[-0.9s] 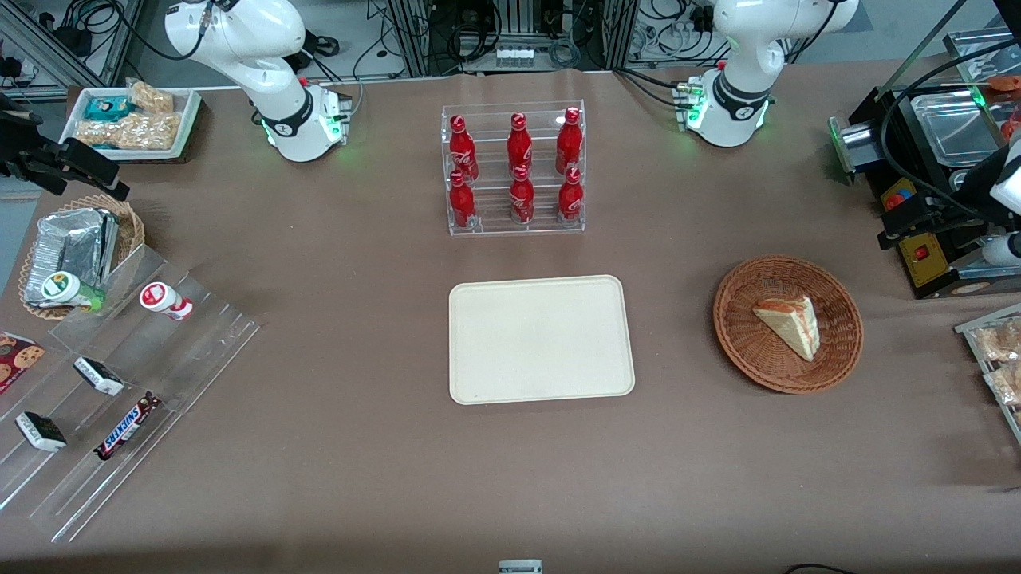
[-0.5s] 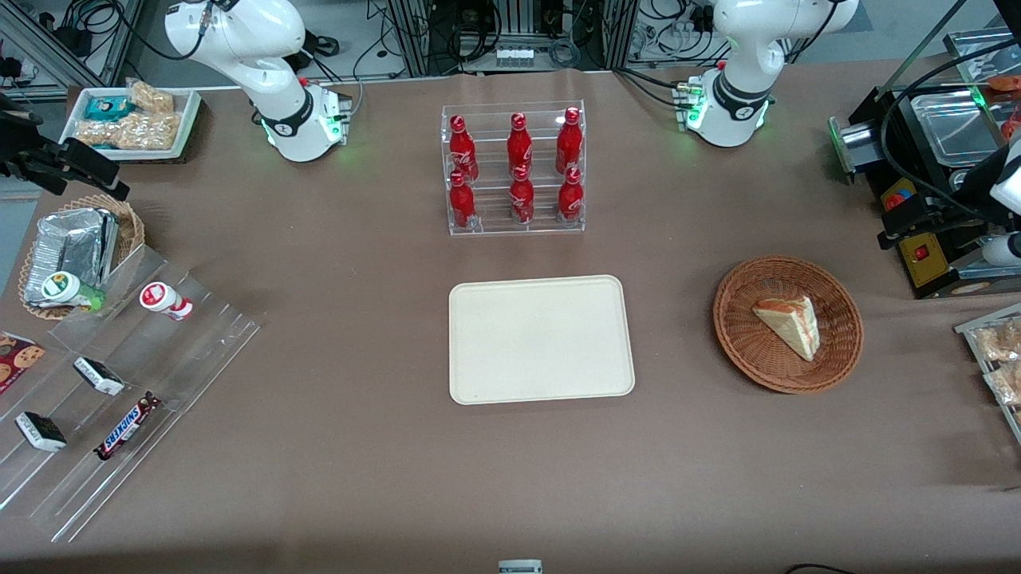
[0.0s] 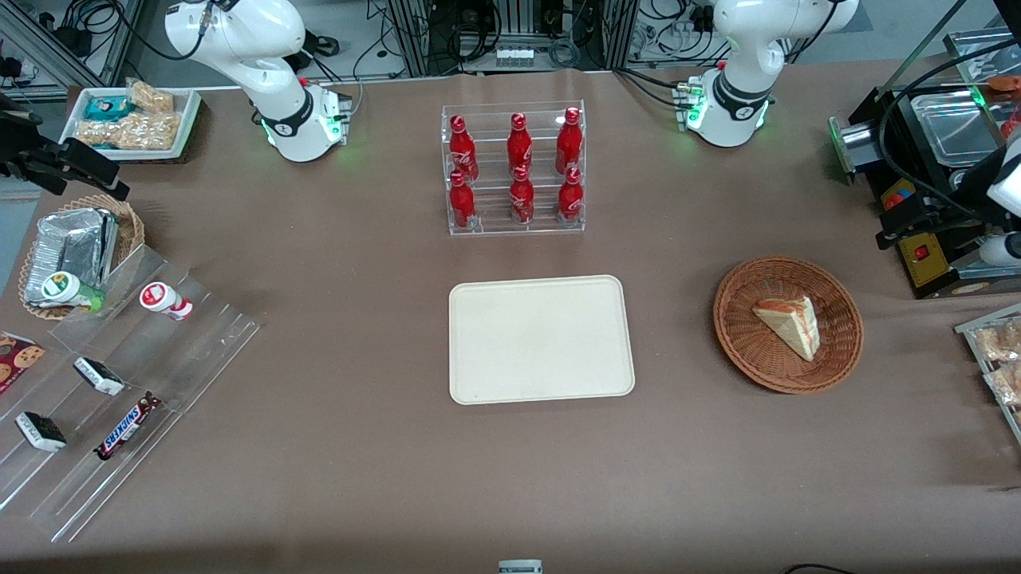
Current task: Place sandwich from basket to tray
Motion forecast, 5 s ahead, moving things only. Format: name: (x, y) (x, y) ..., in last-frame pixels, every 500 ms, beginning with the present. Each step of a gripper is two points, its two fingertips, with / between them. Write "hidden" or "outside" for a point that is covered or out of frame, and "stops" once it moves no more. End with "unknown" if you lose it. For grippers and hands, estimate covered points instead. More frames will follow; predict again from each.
triangular sandwich: (791, 324) (791, 324) (791, 324) (791, 324) (791, 324) (791, 325) (790, 333) (788, 341) (678, 340) (600, 339) (559, 339)
gripper: (882, 243)/(949, 241) (854, 272)/(916, 270) (824, 298)/(876, 293) (800, 313)/(839, 294) (802, 322)/(826, 288) (790, 329)/(811, 294) (793, 324)/(801, 308) (792, 333)/(799, 322) (673, 326)/(683, 319) (574, 328)/(585, 323) (535, 321)/(542, 320)

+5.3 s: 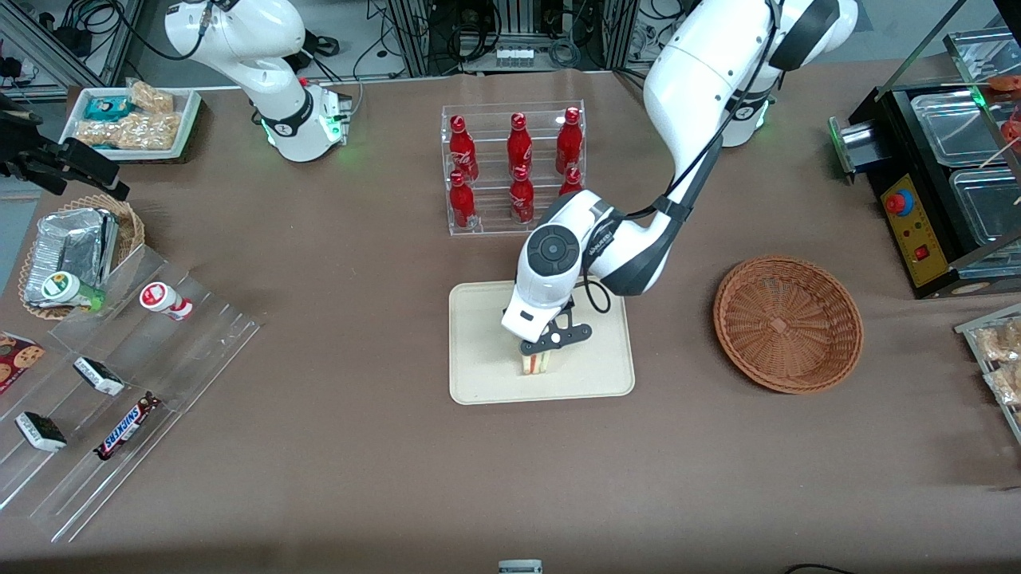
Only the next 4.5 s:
gripper: (532, 322)/(539, 320) (530, 321)/(542, 317) (504, 325)/(547, 314) (534, 318)/(584, 304) (645, 332)/(696, 317) (769, 300)/(826, 290) (824, 256)/(888, 256) (843, 222)/(910, 226) (850, 228)/(918, 232) (849, 237)/(917, 242)

